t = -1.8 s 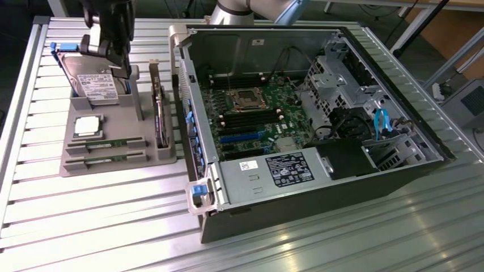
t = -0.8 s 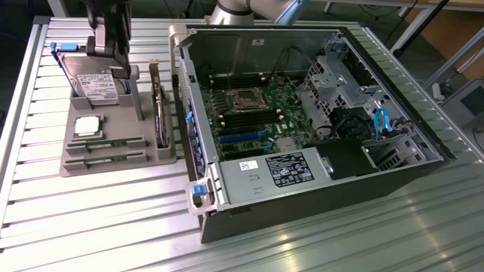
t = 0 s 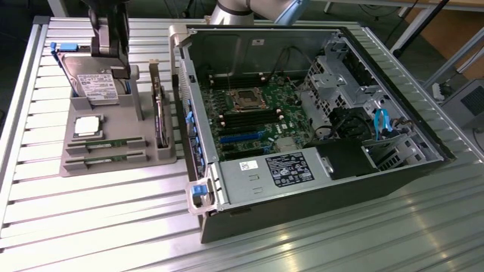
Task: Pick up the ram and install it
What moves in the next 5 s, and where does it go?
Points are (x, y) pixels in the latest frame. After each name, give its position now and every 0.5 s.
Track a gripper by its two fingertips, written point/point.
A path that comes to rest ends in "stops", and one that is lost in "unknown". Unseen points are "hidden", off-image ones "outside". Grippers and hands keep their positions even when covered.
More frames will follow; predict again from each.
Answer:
gripper: (123, 74)/(123, 74) (123, 74)/(123, 74) (123, 74)/(123, 74) (122, 74)/(122, 74) (123, 70)/(122, 79) (123, 69)/(122, 79) (122, 70)/(122, 80) (122, 71)/(122, 81) stops

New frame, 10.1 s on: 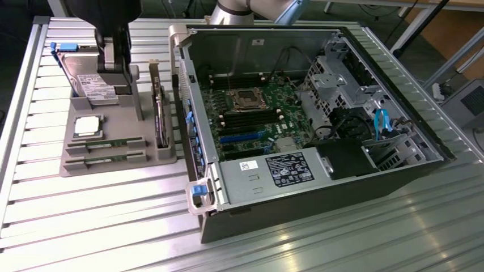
gripper: (125, 81)/(124, 91) (125, 82)/(125, 91) (125, 82)/(125, 92) (125, 83)/(125, 93) (126, 85)/(125, 95) (126, 86)/(125, 96) (126, 87)/(125, 97) stops

